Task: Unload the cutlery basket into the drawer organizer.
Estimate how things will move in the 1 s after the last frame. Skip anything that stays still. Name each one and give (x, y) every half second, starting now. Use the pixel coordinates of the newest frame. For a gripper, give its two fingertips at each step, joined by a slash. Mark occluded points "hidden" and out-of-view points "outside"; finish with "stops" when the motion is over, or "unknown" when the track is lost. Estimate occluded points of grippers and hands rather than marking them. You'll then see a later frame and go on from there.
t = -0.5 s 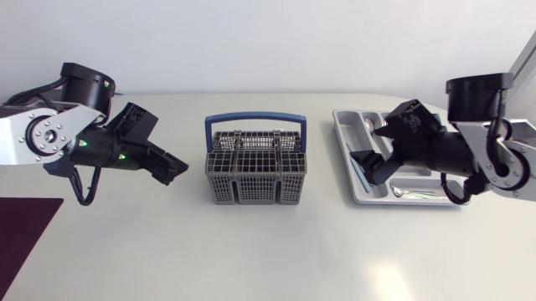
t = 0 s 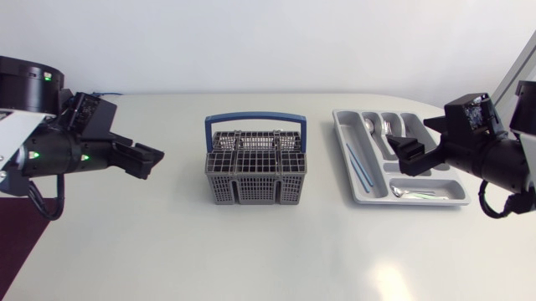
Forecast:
robot's left gripper: (134, 148)/(169, 163) (88, 143)/(133, 155) (66, 157)/(116, 167)
robot's right gripper: (384, 141)/(423, 124) (431, 141)/(484, 130) (440, 157)/(496, 150)

